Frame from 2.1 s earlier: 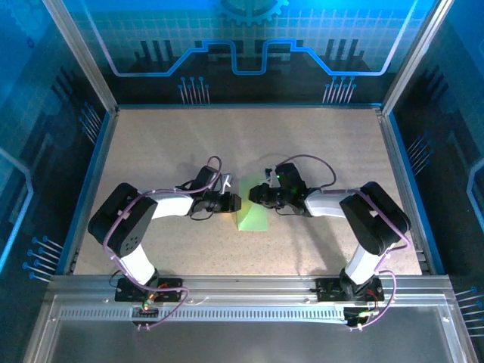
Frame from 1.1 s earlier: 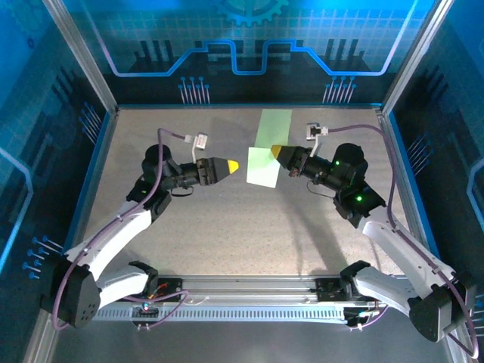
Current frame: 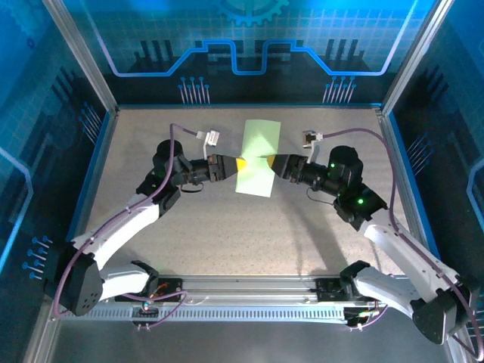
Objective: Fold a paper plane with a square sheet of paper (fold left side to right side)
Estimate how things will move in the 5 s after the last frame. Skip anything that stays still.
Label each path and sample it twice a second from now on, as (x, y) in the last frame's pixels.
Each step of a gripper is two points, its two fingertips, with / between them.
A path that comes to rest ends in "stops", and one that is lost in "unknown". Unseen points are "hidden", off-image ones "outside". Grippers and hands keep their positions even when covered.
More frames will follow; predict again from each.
light green paper sheet: (259, 158) (247, 169) (235, 179) (237, 191) (245, 200) stops
robot's left gripper: (246, 163)/(246, 163) (231, 177)/(232, 177) (223, 189)/(224, 189) (237, 200)/(237, 200) (253, 203)/(258, 204) (252, 193)/(264, 191) (221, 195)/(233, 189) (221, 197)/(233, 192) (225, 200)/(236, 195) (229, 206)/(239, 201) (233, 208)/(240, 205)
robot's right gripper: (269, 158)/(276, 158) (298, 191)/(326, 195) (302, 200)/(331, 203) (302, 197)/(331, 200) (305, 203)/(333, 208) (294, 205)/(318, 211) (267, 202)/(273, 204) (257, 194)/(259, 194) (258, 199)/(259, 199) stops

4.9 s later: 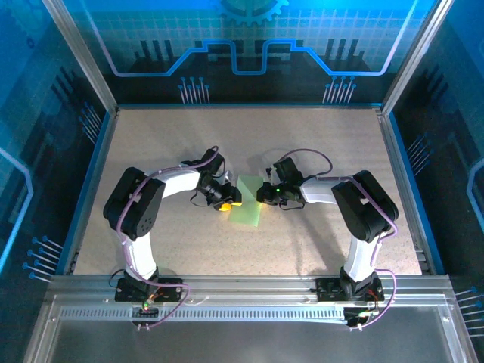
robot's left gripper: (232, 208)/(241, 205) (235, 207)/(239, 205) (236, 205)/(240, 203) (236, 208)/(236, 208) (234, 207)/(235, 207) (233, 209)/(234, 208) (234, 208)/(234, 208) (234, 207)/(235, 207) (226, 203)/(231, 198) (225, 192)/(229, 187) (251, 194)/(254, 192)
robot's right gripper: (257, 199)/(259, 199) (258, 199)/(259, 199) (259, 199)/(260, 200) (259, 193)/(266, 194) (253, 220)/(264, 214) (247, 238)/(258, 226) (238, 228)/(246, 218) (236, 223)/(238, 220) (243, 220)/(243, 220) (252, 222)/(253, 222) (254, 222)/(254, 222)

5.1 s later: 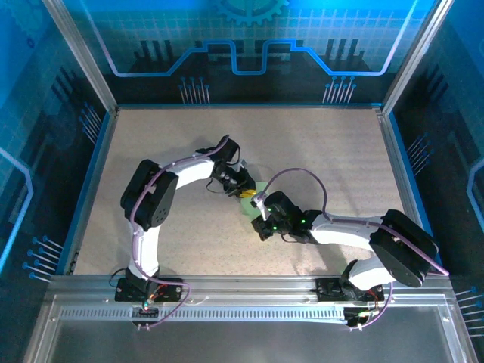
robot's right gripper: (254, 222)/(254, 222) (253, 222)/(254, 222) (258, 221)/(259, 220) (265, 219)/(266, 219) stops

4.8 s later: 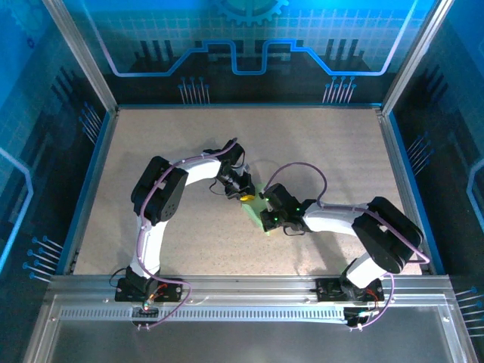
robot's left gripper: (252, 199)/(253, 198) (251, 199)/(255, 198) (243, 184)/(248, 183) (243, 204)/(246, 203) (250, 212)/(253, 211) (248, 214)/(250, 213) (246, 215)/(248, 214) (245, 212)/(247, 212) (247, 209)/(249, 208) (248, 212)/(249, 212) (248, 213)/(248, 212)

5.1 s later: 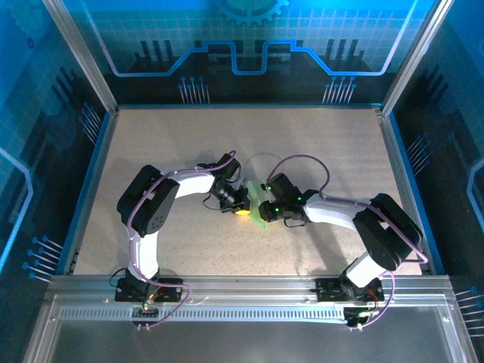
robot's right gripper: (263, 212)/(268, 210) (264, 211)/(264, 211) (254, 223)/(254, 223) (255, 224)/(256, 224) (257, 226)/(258, 226) (258, 227)/(258, 227) (261, 231)/(262, 231) (269, 232)/(269, 232) (260, 226)/(260, 226) stops

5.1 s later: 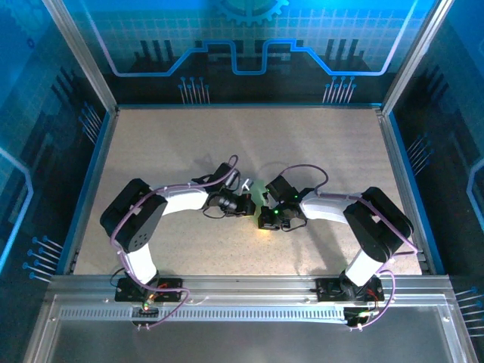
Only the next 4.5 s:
robot's left gripper: (255, 214)/(255, 214) (253, 217)/(254, 217) (253, 217)/(253, 217) (244, 206)/(244, 206) (233, 194)/(233, 194) (246, 205)/(247, 205) (249, 210)/(250, 210) stops
robot's right gripper: (261, 228)/(262, 228) (261, 228)/(262, 228) (261, 228)/(262, 228) (261, 228)/(262, 228) (261, 228)/(262, 228) (261, 228)/(262, 228) (261, 228)/(262, 228) (261, 226)/(261, 226) (256, 222)/(256, 222) (251, 219)/(252, 219)

